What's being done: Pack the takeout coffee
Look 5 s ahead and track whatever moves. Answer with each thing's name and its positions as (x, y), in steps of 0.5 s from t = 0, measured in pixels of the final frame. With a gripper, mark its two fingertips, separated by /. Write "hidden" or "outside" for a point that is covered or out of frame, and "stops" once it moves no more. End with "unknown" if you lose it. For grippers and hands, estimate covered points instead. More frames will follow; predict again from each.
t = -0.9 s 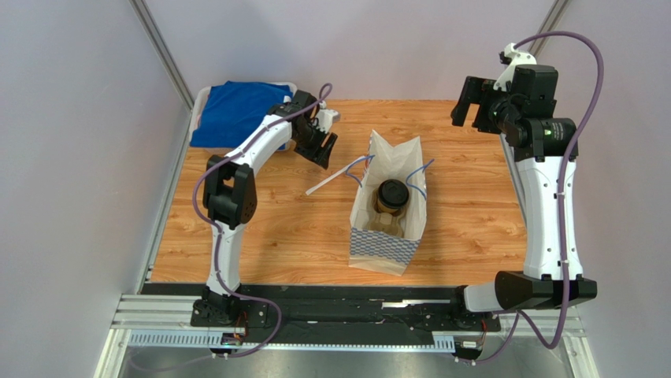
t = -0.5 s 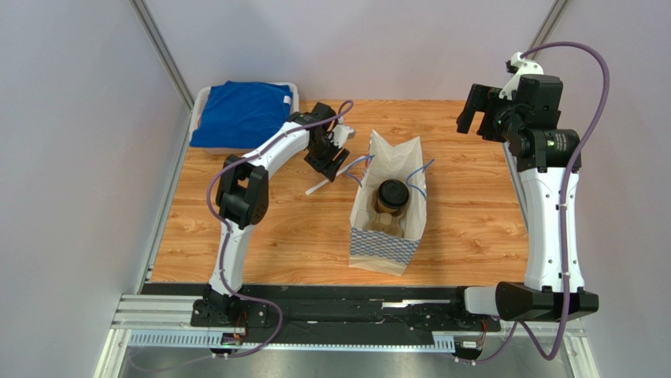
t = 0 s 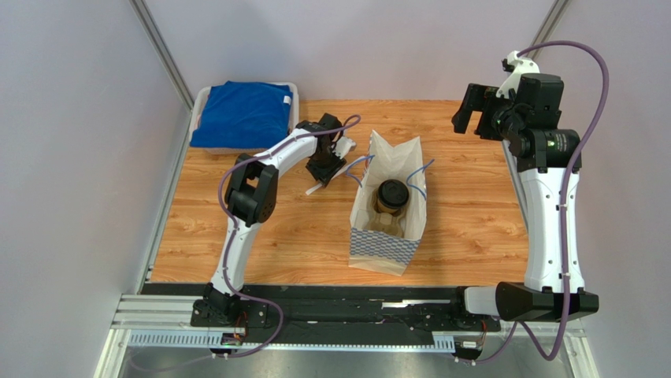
white wrapped straw: (335, 175) (322, 148) (321, 88) (341, 105) (360, 122) (382, 130) (419, 136) (414, 144) (394, 172) (382, 192) (382, 215)
robot's left gripper: (318, 180)/(326, 187) (304, 175)/(304, 175) (314, 103)/(314, 103) (350, 147)/(350, 147) (354, 160)/(354, 160) (340, 128)/(353, 151) (299, 106)/(319, 122) (273, 113)/(296, 120) stops
robot's right gripper: (455, 119)/(491, 123) (448, 102)/(483, 103) (424, 73)/(446, 68) (385, 74)/(400, 60) (386, 79)/(387, 79) (408, 72)/(408, 72) (453, 85)/(453, 85) (439, 95)/(439, 95) (408, 126)/(408, 126) (390, 148)/(391, 148) (377, 148)/(392, 148)

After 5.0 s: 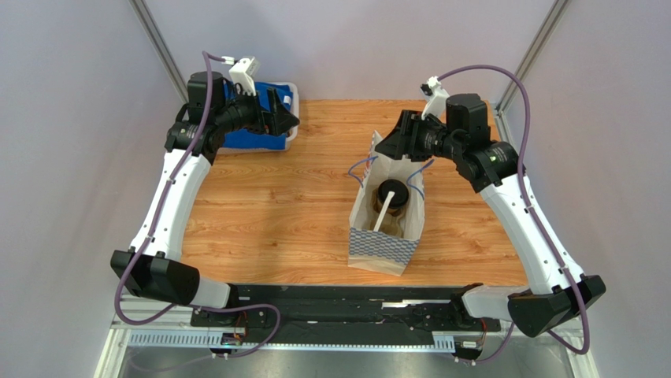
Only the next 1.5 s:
robot's left gripper: (274, 116)/(298, 120) (269, 115)/(293, 122) (265, 159)/(287, 166) (256, 201)/(279, 207)
robot's right gripper: (377, 148)/(392, 148) (393, 112)/(422, 107) (443, 153)/(476, 154) (441, 193)/(473, 192)

